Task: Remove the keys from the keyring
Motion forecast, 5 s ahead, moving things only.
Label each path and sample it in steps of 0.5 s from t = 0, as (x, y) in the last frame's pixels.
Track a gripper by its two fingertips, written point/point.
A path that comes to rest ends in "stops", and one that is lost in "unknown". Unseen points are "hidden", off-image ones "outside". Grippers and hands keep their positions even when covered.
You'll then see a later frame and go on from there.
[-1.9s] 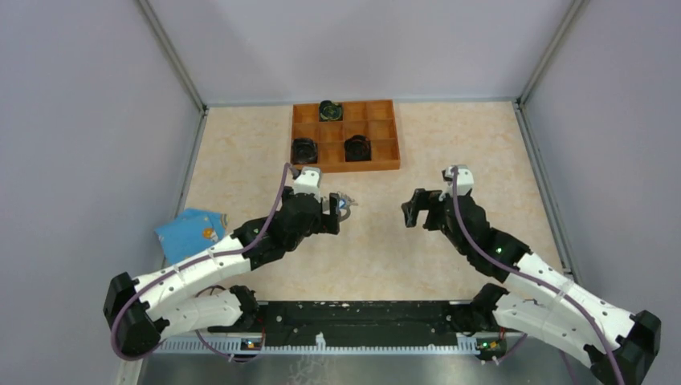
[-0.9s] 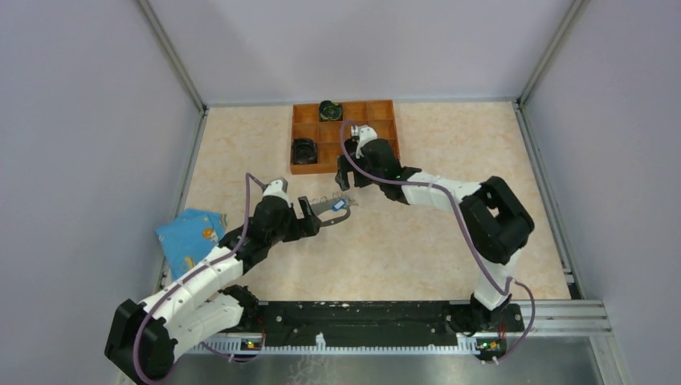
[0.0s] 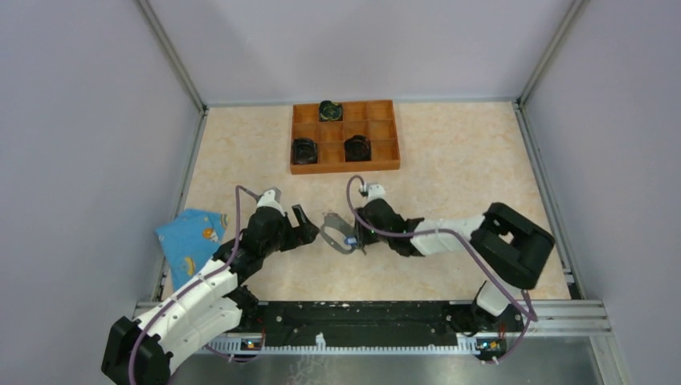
large grey metal keyring plate: (338, 234) (340, 240) (341, 240) (341, 240) (342, 240) (338, 231) (335, 213) (335, 202) (340, 204) (344, 203) (346, 202)
key with blue tag: (353, 242) (351, 263) (351, 263) (351, 263) (351, 263) (350, 255) (350, 238) (357, 226) (367, 223) (374, 222) (374, 221)
robot's left gripper: (292, 236)/(317, 229) (294, 244)/(318, 237) (299, 245)/(322, 239) (307, 247)/(327, 241) (310, 248)/(328, 241) (314, 243)/(329, 239) (313, 220)/(327, 228) (316, 206)/(326, 231) (337, 209)/(342, 237) (343, 205)/(347, 222) (348, 206)/(352, 219)
robot's right gripper: (352, 233)/(359, 231) (346, 234)/(364, 228) (345, 232)/(358, 227) (352, 227)/(359, 226) (351, 230)/(352, 230) (342, 224)/(342, 224) (338, 211)/(339, 211) (344, 189)/(344, 189) (351, 193)/(351, 193) (360, 189)/(361, 189) (359, 191)/(359, 191)

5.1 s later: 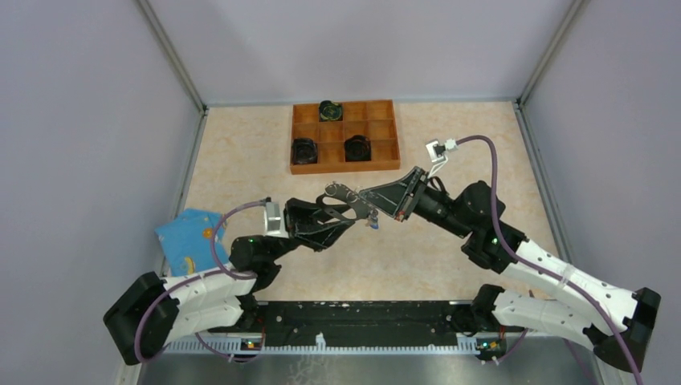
large grey metal keyring plate: (346, 202) (346, 200) (347, 206) (346, 215) (344, 227) (342, 240) stops
key with blue tag: (373, 221) (372, 221) (375, 226) (369, 237) (360, 253) (350, 270) (350, 277) (350, 275) stops
robot's left gripper: (350, 206)/(353, 219) (357, 207)/(359, 216) (357, 207)/(359, 216) (360, 206)/(360, 206) (357, 203)/(357, 203) (346, 244)/(346, 244) stops
robot's right gripper: (360, 191)/(360, 191) (361, 190)/(361, 190) (361, 194)/(361, 194) (364, 195)/(367, 194) (374, 222)/(395, 212) (379, 250)/(391, 230) (366, 283)/(374, 252) (358, 277)/(370, 246) (354, 273)/(361, 251) (351, 277)/(356, 260) (346, 274)/(350, 260)

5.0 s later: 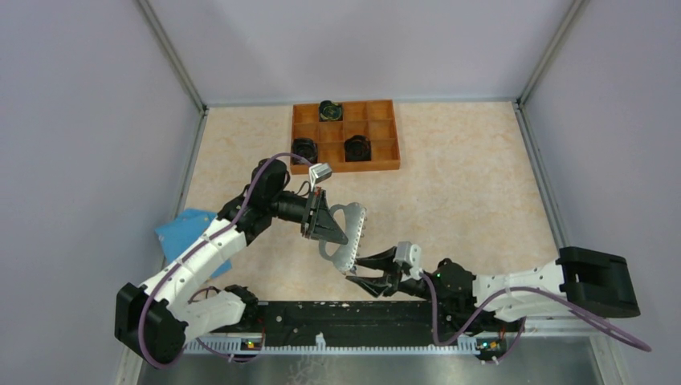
large grey metal keyring plate: (344, 238) (344, 238) (344, 238) (342, 239) (339, 241) (340, 243) (345, 249) (356, 268) (357, 275) (360, 266) (360, 261)
robot's left gripper: (347, 239)/(347, 239) (347, 240)/(347, 240) (348, 240)/(348, 240) (347, 242)/(347, 242) (340, 246)/(340, 246) (327, 237)/(334, 240) (314, 227)/(326, 235) (326, 225)/(332, 238) (359, 248)/(359, 263) (365, 245)/(365, 258) (361, 238)/(362, 259)
robot's right gripper: (346, 274)/(350, 261) (344, 268)/(347, 260) (348, 262)/(348, 261) (353, 262)/(353, 261) (359, 249)/(360, 248) (363, 245)/(363, 245) (364, 244)/(364, 243) (363, 251)/(363, 250) (360, 264)/(360, 263) (365, 256)/(365, 255) (366, 246)/(366, 245)

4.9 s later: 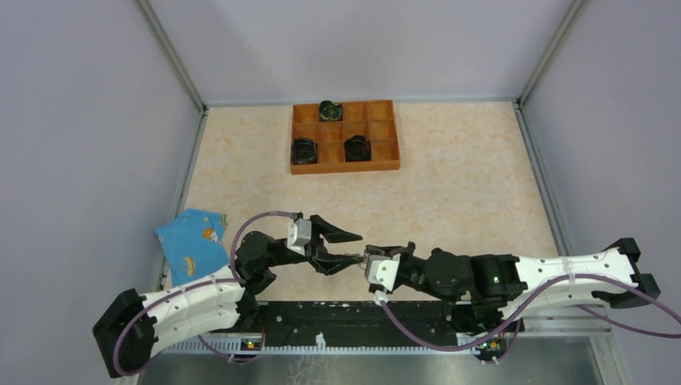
robot's left gripper: (362, 238)/(363, 257) (366, 247)/(364, 272) (373, 251)/(371, 271) (375, 264)/(375, 265) (378, 264)/(378, 264) (376, 266)/(376, 266) (373, 260)/(373, 260) (370, 252)/(372, 259) (362, 245)/(363, 263) (359, 241)/(361, 257) (367, 246)/(368, 258)
robot's right gripper: (366, 247)/(366, 246) (366, 248)/(366, 248) (364, 249)/(364, 248) (369, 243)/(369, 242) (377, 238)/(377, 237) (375, 245)/(375, 244) stops

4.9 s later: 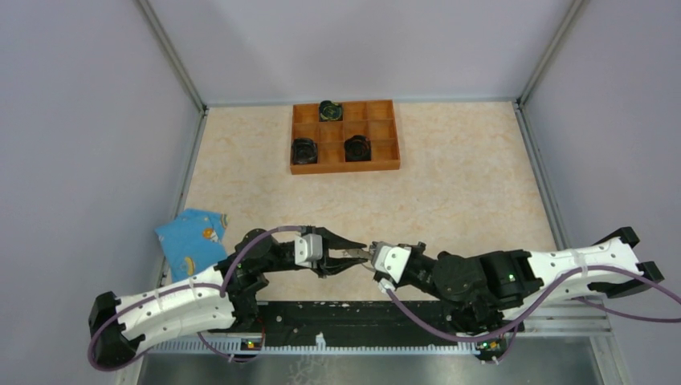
large grey metal keyring plate: (363, 258) (365, 258) (364, 262) (360, 263) (356, 261) (357, 258) (357, 258) (357, 258) (358, 258) (369, 262) (378, 258)
key with blue tag: hidden hidden hidden (393, 238) (389, 239) (383, 238) (381, 236) (379, 234) (380, 234) (385, 238) (386, 249)
robot's left gripper: (366, 246)/(368, 258) (370, 248)/(371, 258) (374, 259)/(374, 259) (378, 252)/(378, 252) (370, 249)/(370, 249) (367, 239)/(367, 239) (368, 238)/(368, 238) (368, 238)/(368, 238) (369, 238)/(369, 238) (367, 239)/(370, 245) (365, 260)/(365, 268)

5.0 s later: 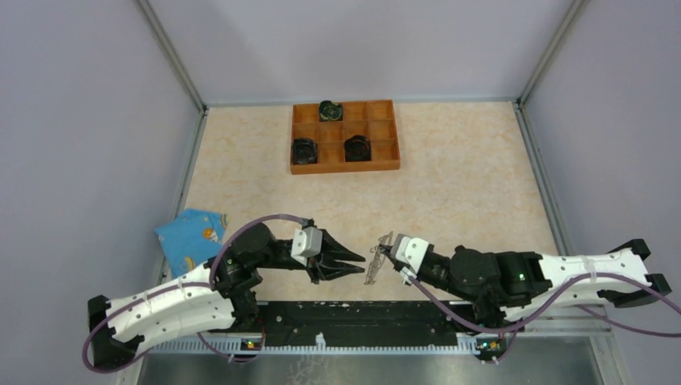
large grey metal keyring plate: (378, 258) (373, 250) (370, 248) (369, 248) (368, 249) (368, 248) (368, 247) (368, 247) (368, 247) (364, 249) (361, 251)
key with blue tag: (386, 249) (387, 256) (388, 261) (388, 264) stops
robot's left gripper: (365, 260)/(365, 268) (363, 262)/(364, 265) (362, 259)/(364, 262) (369, 255)/(370, 258) (372, 264)/(373, 266) (376, 259)/(377, 262) stops
robot's right gripper: (380, 246)/(380, 245) (380, 243)/(380, 243) (383, 260)/(383, 259) (383, 257)/(383, 256) (380, 260)/(381, 260) (379, 262)/(379, 262) (380, 261)/(380, 261) (384, 259)/(384, 259) stops

